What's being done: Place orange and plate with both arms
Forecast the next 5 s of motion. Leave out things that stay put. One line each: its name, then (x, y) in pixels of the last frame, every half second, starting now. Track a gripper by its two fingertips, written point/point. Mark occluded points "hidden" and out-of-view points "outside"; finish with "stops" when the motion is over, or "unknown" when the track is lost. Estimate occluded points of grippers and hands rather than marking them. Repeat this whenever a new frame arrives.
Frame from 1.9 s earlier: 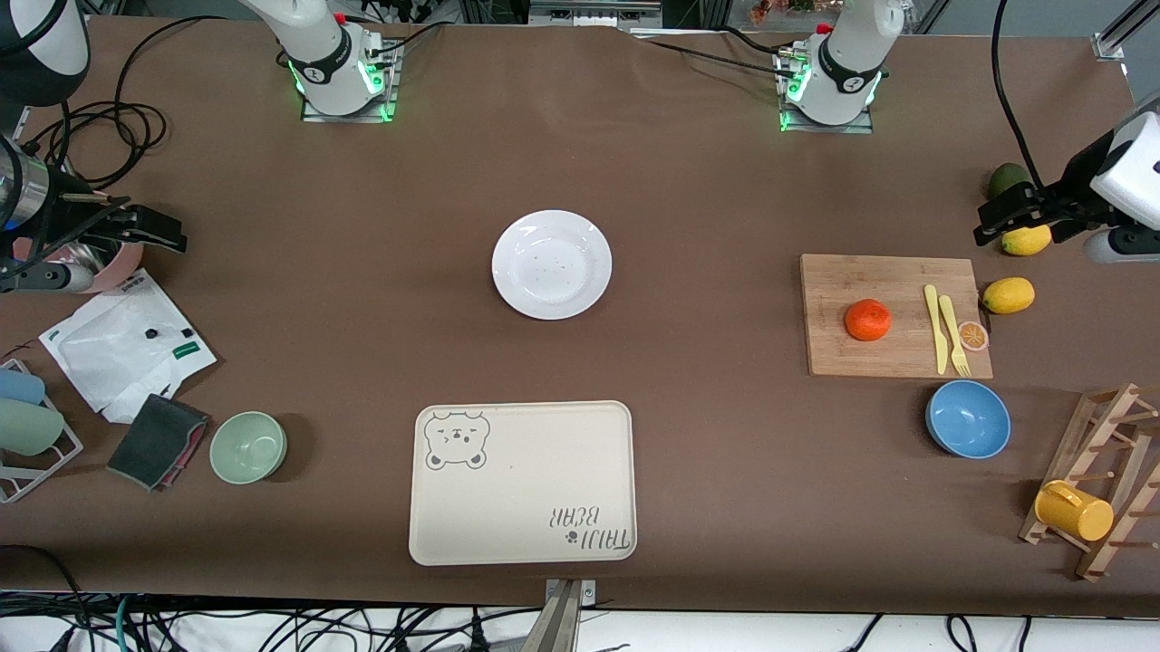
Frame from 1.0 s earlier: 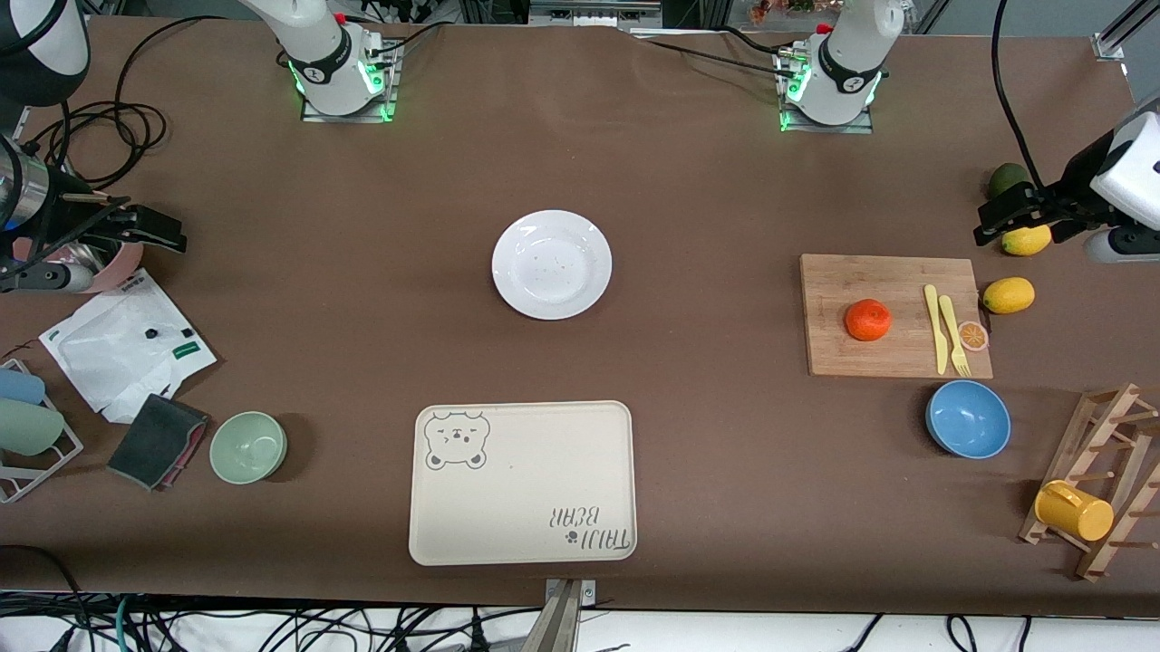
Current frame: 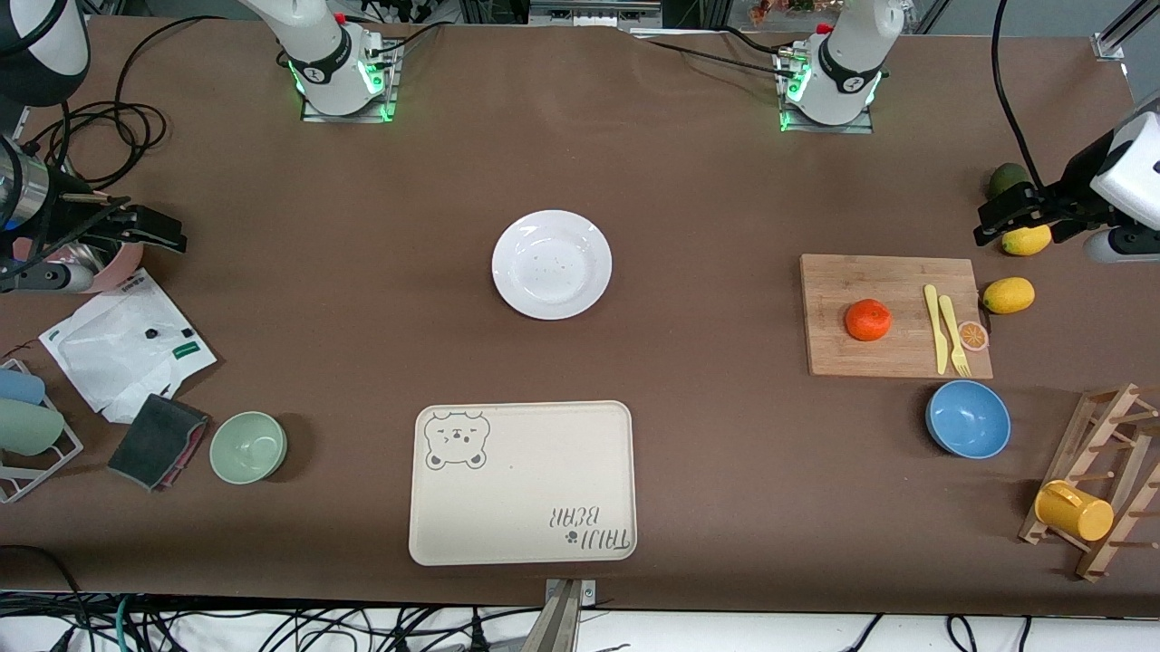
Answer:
robot's left gripper: (979, 238)/(1050, 235) (979, 238)/(1050, 235) (979, 238)/(1050, 235) (979, 238)/(1050, 235) (979, 238)/(1050, 235) (979, 238)/(1050, 235) (979, 238)/(1050, 235) (951, 261)/(1017, 259) (899, 322)/(956, 321) (855, 323)/(906, 323) (845, 318)/(895, 321)

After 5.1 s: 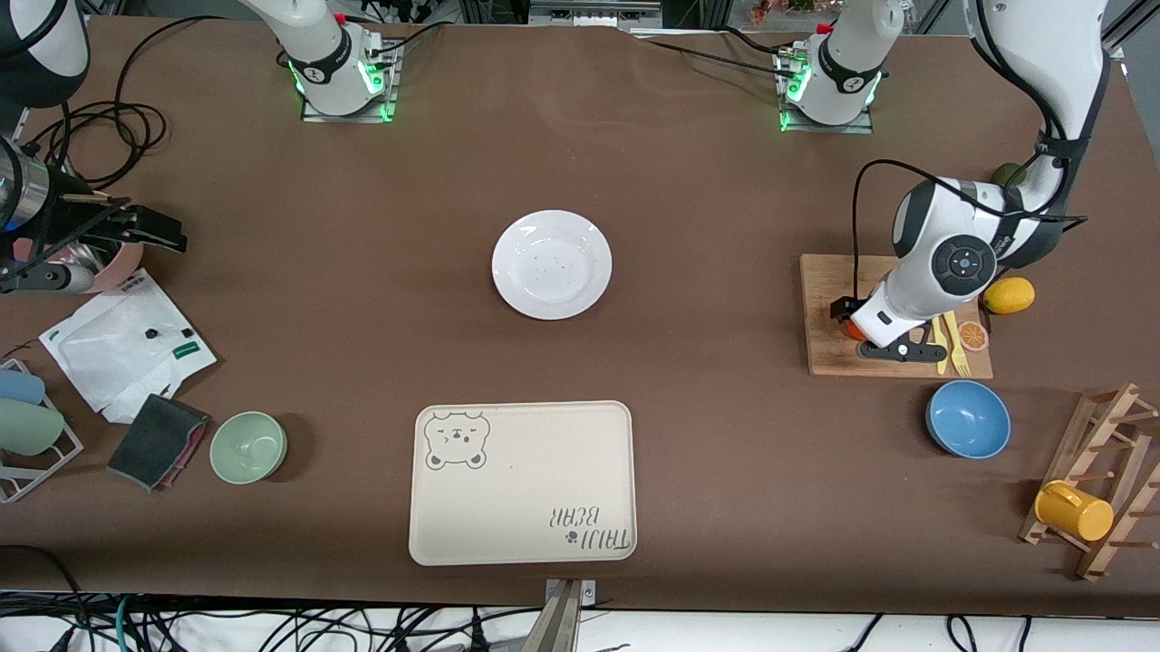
orange: (868, 321) hidden hidden (836, 306) (742, 286) (634, 278) hidden hidden hidden (551, 263) (551, 263)
robot's left gripper: (843, 317)/(894, 320) (843, 317)/(891, 321) (845, 319)/(885, 323) (825, 319)/(868, 322) (724, 295)/(766, 289) (616, 289)/(654, 274) (544, 270)/(578, 255) (538, 266)/(572, 253) (542, 274)/(585, 257) (588, 282)/(637, 264) (722, 328)/(782, 317)
robot's right gripper: (113, 244)/(180, 245) (113, 244)/(180, 245) (113, 244)/(180, 245) (113, 244)/(181, 245) (114, 244)/(181, 245) (114, 244)/(181, 245) (114, 244)/(181, 245) (116, 246)/(184, 244) (122, 249)/(189, 245) (238, 281)/(286, 274) (347, 296)/(383, 294)

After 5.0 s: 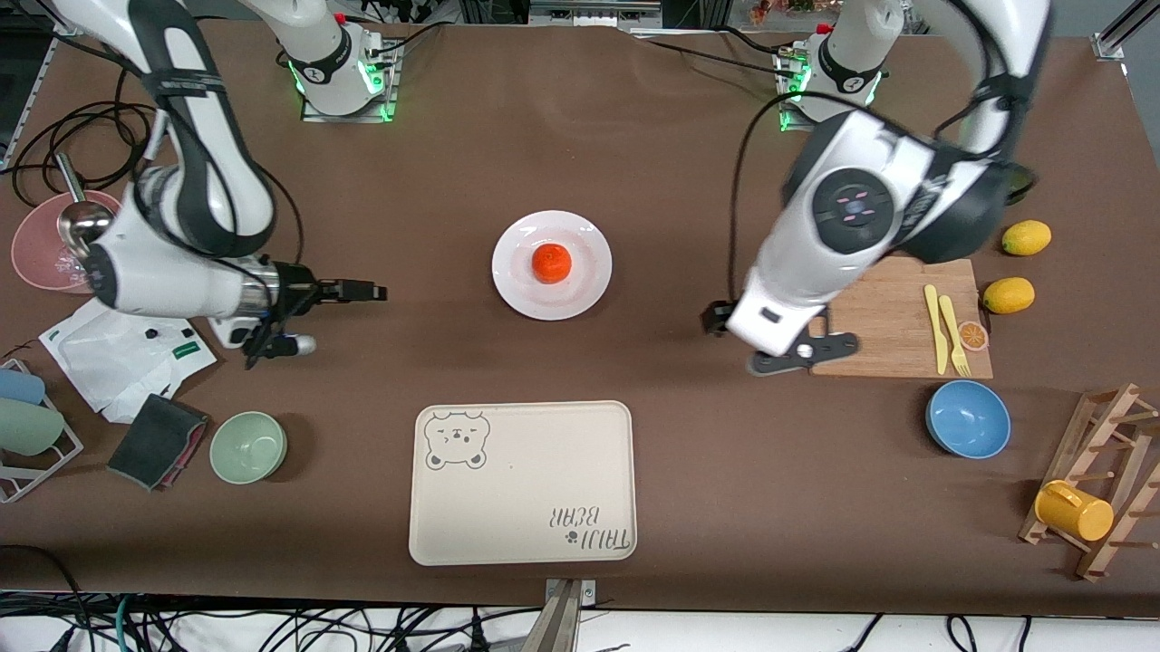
orange: (551, 263) (551, 263) (551, 263) (551, 263) (551, 265) (552, 275) (553, 286) (528, 356) (505, 428) (504, 463) (503, 462)
white plate: (551, 264) (551, 264) (551, 264) (551, 264) (551, 267) (553, 278) (555, 289) (530, 359) (507, 430) (504, 465) (503, 465)
robot's left gripper: (722, 328)/(782, 317) (873, 293)/(942, 294) (938, 231)/(1009, 229) (959, 230)/(1030, 227) (957, 228)/(1028, 225) stops
robot's right gripper: (347, 296)/(383, 294) (432, 288)/(458, 284) (475, 286)/(492, 279) (489, 282)/(507, 269) (503, 276)/(514, 266) (512, 276)/(513, 275) (506, 295)/(507, 294) (473, 354)/(474, 354) (452, 423)/(452, 423) (452, 453)/(453, 453) (453, 451)/(453, 451)

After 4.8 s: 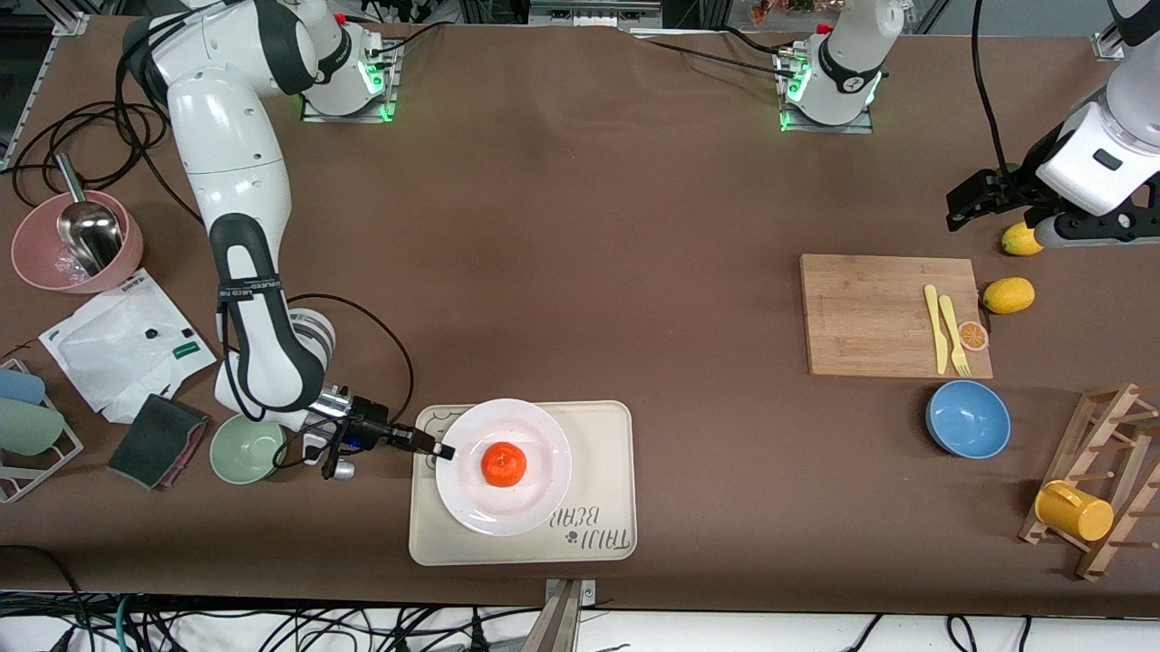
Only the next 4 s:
robot's right gripper: (453, 453)/(454, 453) (452, 450)/(452, 450) (446, 451)/(453, 450) (416, 460)/(436, 455) (407, 468)/(430, 459) (355, 434)/(392, 411) (276, 360)/(327, 342) (230, 319)/(289, 311) (157, 255)/(219, 254)

